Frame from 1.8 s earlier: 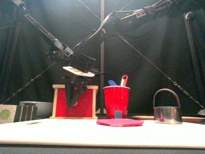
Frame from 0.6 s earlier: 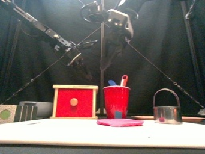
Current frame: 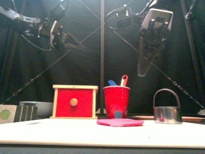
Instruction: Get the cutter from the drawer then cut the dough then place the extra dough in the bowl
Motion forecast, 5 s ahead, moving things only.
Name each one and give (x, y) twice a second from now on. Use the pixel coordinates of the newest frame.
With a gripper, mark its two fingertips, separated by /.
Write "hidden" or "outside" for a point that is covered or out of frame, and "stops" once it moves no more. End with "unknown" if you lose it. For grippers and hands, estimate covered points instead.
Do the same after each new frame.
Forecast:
metal cutter with arched handle: (168, 108) (168, 108) (168, 108) (160, 102) (138, 95) (124, 95) (120, 98) (119, 100) (118, 102) stops
left gripper: (85, 48)/(84, 50) (80, 47)/(79, 48) (76, 48)/(75, 50) (75, 49)/(74, 51) (73, 53)/(72, 55) (70, 57)/(69, 60) (69, 59)/(68, 62) (68, 61)/(67, 63) (68, 62)/(66, 64) stops
right gripper: (141, 76)/(142, 76) (161, 85)/(157, 87) (166, 94)/(163, 96) (157, 93)/(157, 92) (136, 86)/(136, 86) (122, 85)/(122, 85) (118, 87)/(118, 86) (117, 89)/(117, 89) (116, 92)/(116, 91) (113, 93)/(116, 95) (112, 76)/(115, 83)

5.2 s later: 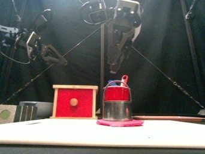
left gripper: (67, 62)/(66, 65) (77, 55)/(76, 60) (86, 48)/(87, 56) (94, 48)/(95, 57) (100, 56)/(101, 66) (107, 65)/(106, 75) (110, 74)/(109, 84) (110, 84)/(109, 90) (110, 94)/(109, 97) (112, 97)/(110, 98) (112, 98)/(110, 99)
right gripper: (112, 64)/(114, 73) (120, 60)/(118, 70) (128, 56)/(122, 67) (131, 56)/(125, 67) (128, 60)/(125, 72) (125, 65)/(125, 77) (123, 71)/(124, 83) (122, 80)/(124, 90) (120, 89)/(123, 97) (122, 96)/(123, 98) (122, 97)/(123, 99)

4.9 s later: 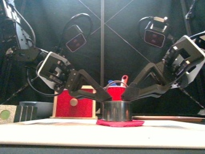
left gripper: (112, 98)/(111, 99) (111, 98)/(110, 99) (111, 100)/(110, 101) (111, 101)/(110, 102) (111, 102)/(110, 103) stops
right gripper: (122, 97)/(123, 98) (121, 98)/(122, 99) (121, 99)/(122, 100) (120, 101)/(122, 102) (120, 102)/(122, 103) (120, 103)/(121, 104) (120, 103)/(121, 104) (120, 103)/(121, 104) (120, 103)/(121, 104) (119, 103)/(121, 104) (118, 103)/(122, 104)

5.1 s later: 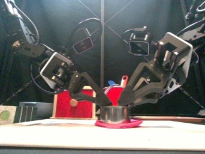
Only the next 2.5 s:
metal cutter with arched handle: (115, 106) (115, 105) (116, 104) (118, 104) stops
flat pink dough: (119, 123) (119, 123) (119, 122) (121, 122) stops
left gripper: (112, 103)/(110, 104) (111, 102)/(110, 103) (110, 101)/(109, 103) (107, 97)/(108, 97) (104, 101)/(105, 100) (102, 107)/(103, 106)
right gripper: (118, 103)/(123, 104) (118, 101)/(123, 104) (119, 100)/(123, 103) (118, 95)/(120, 100) (118, 94)/(119, 100) (118, 96)/(119, 101)

